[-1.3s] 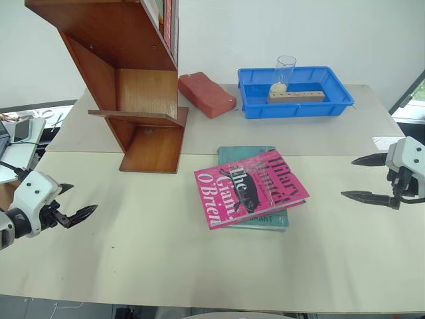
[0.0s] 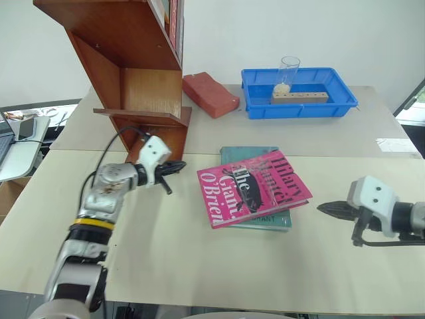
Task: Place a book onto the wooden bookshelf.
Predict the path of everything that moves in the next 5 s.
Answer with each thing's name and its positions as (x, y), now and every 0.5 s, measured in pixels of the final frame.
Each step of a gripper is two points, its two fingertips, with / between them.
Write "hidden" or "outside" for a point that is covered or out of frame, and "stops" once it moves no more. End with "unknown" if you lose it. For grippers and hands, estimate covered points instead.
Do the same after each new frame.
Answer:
pink book: (249, 187) (249, 190) (249, 191) (248, 191) (249, 192) (248, 194) (248, 194) (246, 186) (240, 164) (235, 143) (242, 101)
left gripper: (185, 163)/(186, 165) (199, 190)/(199, 192) (208, 216)/(208, 218) (187, 190)/(187, 192) (197, 193)/(197, 195) (207, 191)/(203, 194) (215, 187)/(210, 191) (219, 181)/(215, 186) (215, 169)/(212, 173) (212, 158)/(208, 159) (197, 123)/(195, 107)
right gripper: (317, 207)/(317, 209) (302, 199)/(302, 201) (291, 185)/(291, 187) (290, 183)/(290, 185) (289, 181)/(289, 183) (298, 170)/(294, 186) (301, 174)/(296, 191) (299, 181)/(298, 187) (304, 176)/(304, 180) (309, 171)/(309, 174) (305, 149)/(305, 151)

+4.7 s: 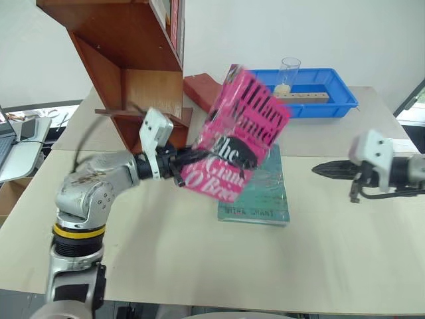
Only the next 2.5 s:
pink book: (232, 135) (214, 92) (158, 88) (138, 104) stops
left gripper: (211, 153)/(207, 154) (173, 109)/(174, 92) (129, 97)/(135, 81) (108, 108)/(117, 107) (82, 103)/(101, 131) (62, 124)/(92, 155)
right gripper: (311, 169)/(311, 171) (297, 131)/(297, 134) (280, 106)/(280, 109) (278, 109)/(277, 114) (288, 115)/(284, 125) (301, 122)/(296, 140)

